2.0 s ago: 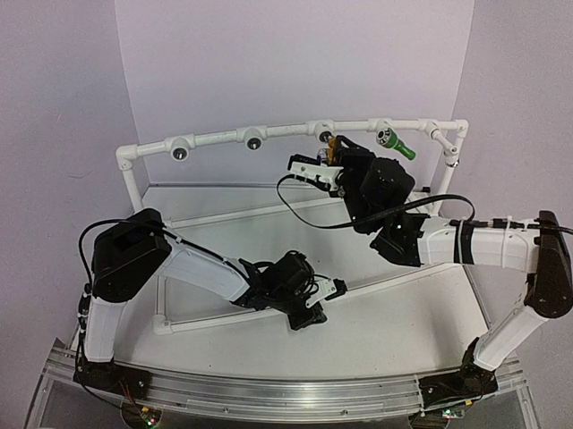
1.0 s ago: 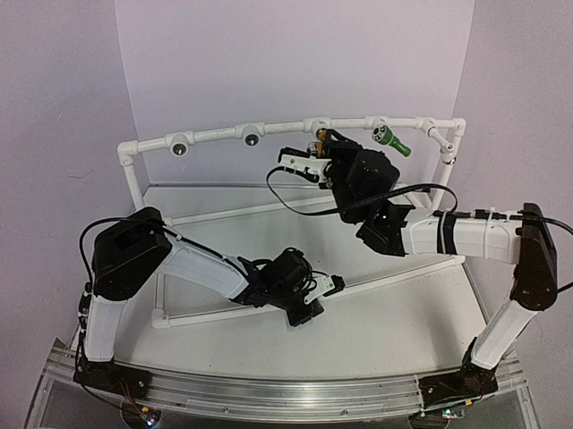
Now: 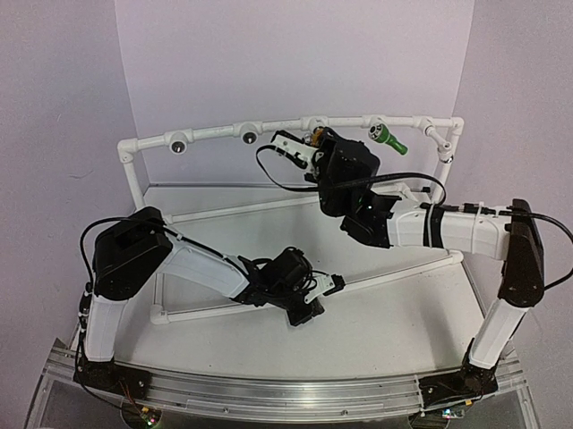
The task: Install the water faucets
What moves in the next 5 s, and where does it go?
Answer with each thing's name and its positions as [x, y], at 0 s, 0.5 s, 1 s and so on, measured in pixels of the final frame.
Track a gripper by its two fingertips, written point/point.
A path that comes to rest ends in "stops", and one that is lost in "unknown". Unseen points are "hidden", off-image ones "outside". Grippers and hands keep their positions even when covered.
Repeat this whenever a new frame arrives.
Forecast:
orange faucet: [320, 140] [320, 139] [324, 139] [323, 139] [324, 138] [326, 138] [327, 138] [331, 139] [335, 140] [332, 142] [331, 147]
left gripper: [323, 311]/[320, 314] [334, 313]/[331, 315] [339, 314]/[335, 317] [342, 315]/[338, 317] [343, 315]/[339, 317] [343, 315]/[340, 317] [344, 315]/[340, 317] [344, 315]/[340, 317] [344, 315]/[340, 317] [344, 317]/[341, 320] [345, 319]/[341, 322]
right gripper: [319, 146]/[327, 129] [319, 146]/[328, 130] [322, 147]/[333, 133] [320, 145]/[333, 134] [318, 143]/[333, 135] [316, 141]/[332, 136] [314, 139]/[332, 138] [318, 136]/[333, 141] [321, 133]/[332, 145] [321, 133]/[328, 147] [323, 138]/[328, 153]

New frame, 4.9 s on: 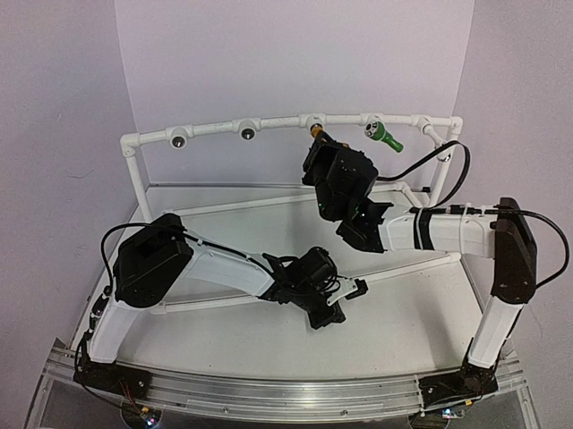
orange faucet: [329, 143] [344, 173] [360, 202] [346, 225] [320, 234] [310, 231] [284, 269] [278, 312] [278, 317] [279, 319] [282, 320]
left gripper: [345, 319]/[341, 322] [345, 321]/[342, 323] [345, 322]/[342, 325] [301, 259]/[303, 270] [283, 224]/[285, 235] [291, 232]/[290, 239] [289, 229]/[288, 236] [271, 244]/[271, 249] [274, 304]/[270, 310] [277, 299]/[260, 307] [281, 301]/[266, 307]
right gripper: [321, 132]/[325, 149] [335, 174]/[344, 180] [350, 215]/[363, 211] [341, 245]/[355, 232] [318, 258]/[325, 245] [306, 258]/[310, 247] [305, 253]/[306, 246] [317, 259]/[329, 246] [315, 278]/[327, 262] [319, 281]/[332, 266] [327, 285]/[339, 270]

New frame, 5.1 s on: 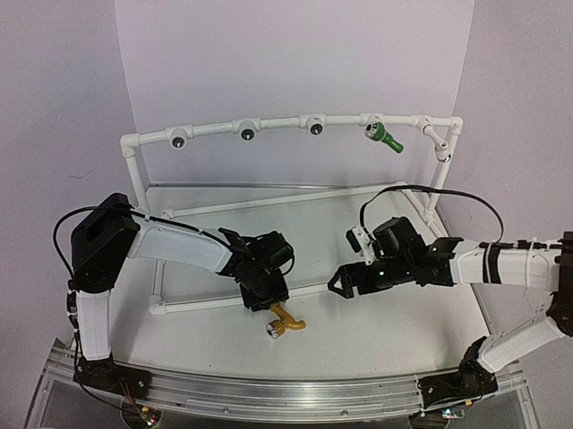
orange faucet: [283, 320] [281, 314] [304, 241] [300, 233] [302, 229] [316, 220] [330, 167] [334, 157] [340, 151] [343, 146] [339, 143]
left gripper: [281, 301]/[267, 307] [280, 295]/[271, 299] [303, 209]/[299, 217] [295, 201]/[291, 209] [292, 202]/[287, 211] [267, 216]/[253, 236] [287, 258]/[286, 263] [306, 299]/[302, 302] stops
right gripper: [329, 286]/[340, 271] [335, 288]/[348, 274] [305, 282]/[321, 270] [288, 238]/[312, 229] [291, 220]/[306, 215] [304, 216]/[319, 208] [322, 169]/[333, 159] [325, 163]/[331, 149] [332, 156]/[337, 141] [334, 151]/[339, 136] [330, 148]/[335, 133]

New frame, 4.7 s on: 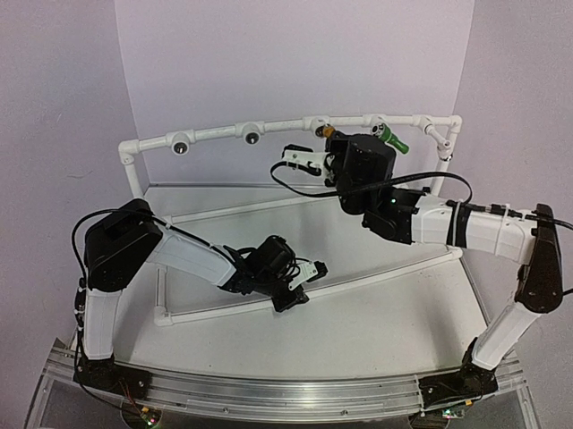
orange faucet: [343, 144] [337, 143] [336, 141] [337, 140] [338, 139] [338, 141] [337, 143] [336, 144] [334, 145] [332, 145] [329, 146]
right gripper: [333, 148]/[338, 133] [327, 148]/[333, 133] [325, 147]/[331, 133] [326, 146]/[333, 132] [326, 145]/[335, 131] [325, 144]/[336, 131] [324, 143]/[336, 132] [323, 143]/[336, 133] [320, 142]/[336, 135] stops

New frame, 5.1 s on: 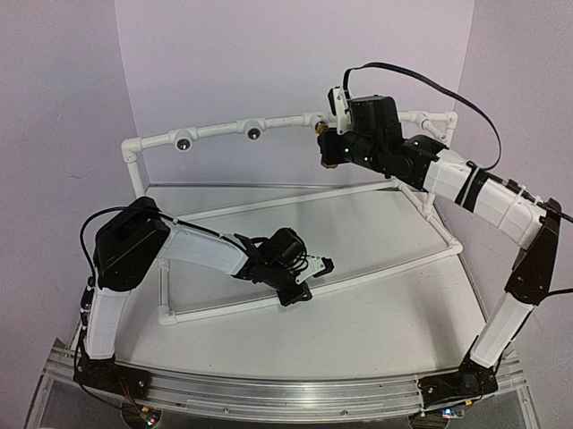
orange faucet: [329, 146] [326, 145] [324, 144] [324, 143] [323, 141] [323, 140] [327, 142] [347, 182] [341, 237] [318, 237] [309, 227]
left gripper: [311, 297]/[307, 299] [311, 297]/[307, 299] [311, 297]/[307, 299] [313, 297]/[309, 299] [313, 297]/[309, 299] [314, 297]/[310, 299] [318, 297]/[315, 299] [309, 297]/[306, 301] [301, 215]/[300, 222] [299, 208]/[291, 227] [302, 213]/[295, 228]
right gripper: [318, 138]/[334, 133] [317, 136]/[333, 134] [316, 134]/[332, 136] [318, 132]/[330, 139] [319, 131]/[329, 141] [320, 130]/[329, 143] [326, 133]/[333, 147] [339, 176]/[351, 175] [331, 237]/[346, 225] [308, 241]/[322, 223] [297, 231]/[309, 212]

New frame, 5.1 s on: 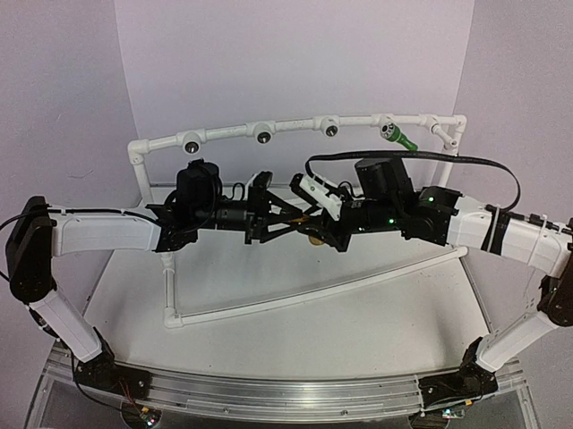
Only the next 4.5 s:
orange faucet: [308, 226] [283, 245] [270, 234] [270, 234] [274, 234] [288, 244] [295, 251] [291, 255] [284, 253] [311, 205]
left gripper: [303, 213]/[296, 227] [287, 190]/[286, 197] [286, 238]/[285, 243] [276, 233]/[274, 251] [274, 240]/[270, 250] [282, 251]/[278, 257] [278, 258]/[275, 266] [275, 262]/[272, 270] [271, 261]/[267, 269] [252, 240]/[250, 247]
right gripper: [296, 230]/[308, 211] [302, 225]/[315, 212] [313, 246]/[323, 235] [326, 243]/[336, 233] [332, 241]/[342, 232] [326, 265]/[336, 258] [308, 277]/[306, 229] [291, 274]/[283, 240] [281, 269]/[290, 244] [307, 219]/[320, 204]

